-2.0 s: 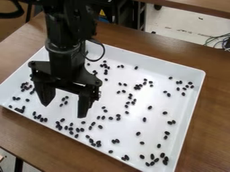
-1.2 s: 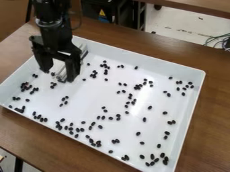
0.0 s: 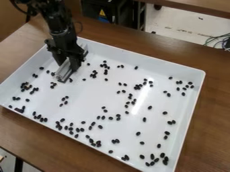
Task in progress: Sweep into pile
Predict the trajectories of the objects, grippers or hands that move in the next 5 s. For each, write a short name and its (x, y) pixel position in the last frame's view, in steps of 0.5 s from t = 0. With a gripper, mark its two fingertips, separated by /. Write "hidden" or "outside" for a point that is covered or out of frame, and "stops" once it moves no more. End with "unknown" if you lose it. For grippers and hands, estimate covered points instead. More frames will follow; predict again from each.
silver aluminum bar: (72, 64) (65, 64) (51, 54) (50, 52) (48, 60) (50, 70) (72, 87) (118, 106) (132, 97) (89, 54) (54, 57)
black beans: (103, 108) (103, 108) (103, 108) (103, 108) (103, 108) (104, 109) (106, 110) (110, 114) (114, 117) stops
black robot gripper: (61, 66)/(74, 71) (55, 64)/(66, 71) (40, 54)/(50, 61) (40, 52)/(50, 59) (38, 61)/(48, 68) (40, 72)/(52, 80) (60, 89)/(72, 99) (105, 108)/(115, 120) (119, 99)/(129, 110) (77, 58)/(89, 65) (43, 60)/(54, 67)

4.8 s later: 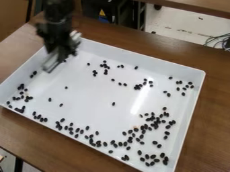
silver aluminum bar: (62, 52) (43, 64) (24, 77) (14, 80) (11, 78) (12, 76) (29, 76) (47, 80) (64, 87) (90, 97) (133, 124)
black beans: (115, 118) (115, 118) (115, 118) (115, 118) (115, 118) (115, 118) (115, 118) (115, 118) (117, 119) (118, 120) (124, 125)
black robot gripper: (50, 55)/(62, 62) (31, 67)/(41, 74) (11, 79)/(20, 87) (3, 83)/(11, 91) (1, 81)/(9, 88) (4, 79)/(11, 86) (21, 79)/(30, 86) (38, 83)/(47, 91) (55, 91)/(64, 99) (79, 102)/(88, 110) (125, 128)/(135, 138)

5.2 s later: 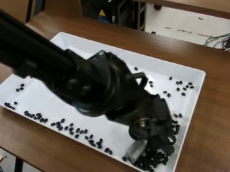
silver aluminum bar: (149, 136) (143, 129) (113, 105) (83, 81) (53, 57) (68, 65) (99, 73) (117, 80) (156, 103) (153, 112) (122, 90)
black beans: (127, 127) (127, 127) (127, 127) (127, 127) (127, 127) (127, 127) (128, 127) (131, 128) (137, 129) stops
black robot gripper: (143, 139)/(153, 149) (135, 132)/(146, 143) (105, 108)/(115, 117) (74, 84)/(85, 92) (43, 59)/(55, 66) (58, 68)/(69, 75) (89, 76)/(99, 83) (106, 83)/(117, 90) (143, 103)/(153, 113) (140, 113)/(151, 123) (111, 91)/(123, 99)

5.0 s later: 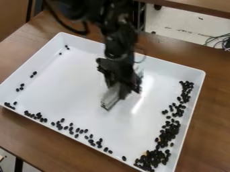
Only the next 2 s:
silver aluminum bar: (122, 90) (97, 85) (92, 86) (93, 88) (93, 88)
black robot gripper: (111, 91)/(123, 99) (86, 88)/(99, 95) (80, 85)/(96, 93) (73, 75)/(96, 83) (56, 61)/(80, 69)

